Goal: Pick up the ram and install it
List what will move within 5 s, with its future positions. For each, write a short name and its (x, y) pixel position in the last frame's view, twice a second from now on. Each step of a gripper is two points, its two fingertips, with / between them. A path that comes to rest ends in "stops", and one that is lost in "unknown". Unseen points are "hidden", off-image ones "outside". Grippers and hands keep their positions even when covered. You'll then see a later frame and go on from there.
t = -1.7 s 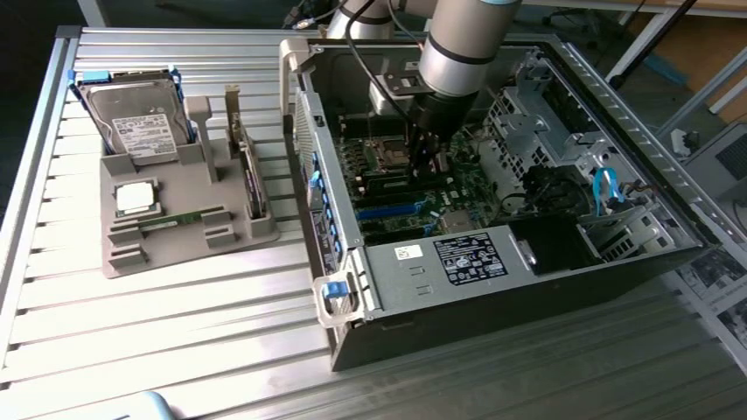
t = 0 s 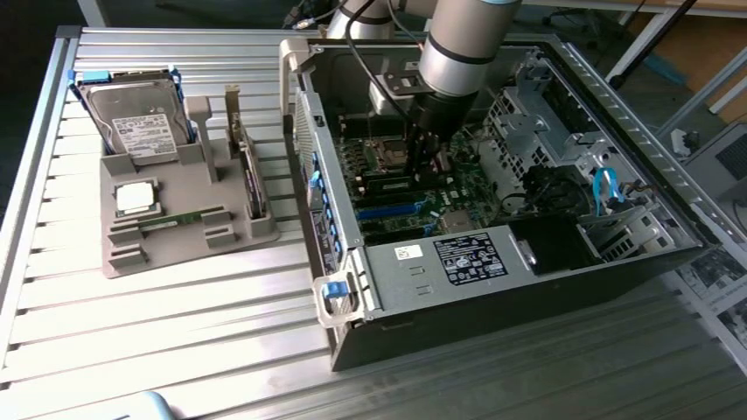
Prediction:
gripper: (409, 174)/(414, 186) (409, 172)/(414, 184) (410, 170)/(415, 182) (410, 168)/(415, 180) (411, 166)/(416, 179) (411, 166)/(416, 178) (410, 164)/(415, 176) (411, 167)/(411, 168) (413, 167)/(413, 167) (420, 166)/(420, 167) (424, 166)/(424, 166)

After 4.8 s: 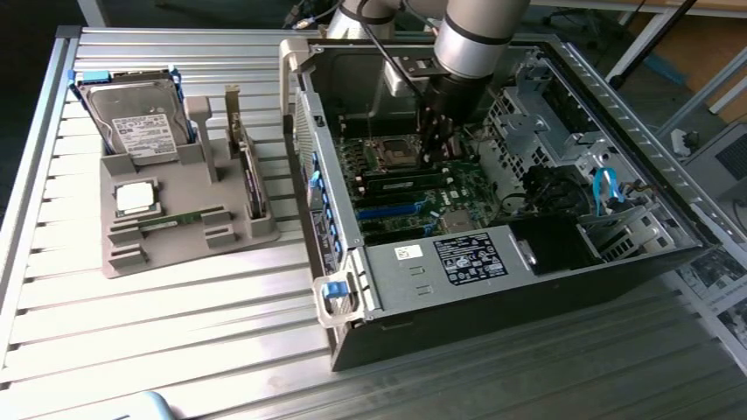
gripper: (423, 166)/(423, 166) (427, 166)/(427, 166) (432, 165)/(432, 166) (436, 165)/(436, 165) (440, 165)/(440, 165) (443, 164)/(443, 165) (446, 164)/(446, 164) (450, 164)/(450, 164) (453, 164)/(453, 164) stops

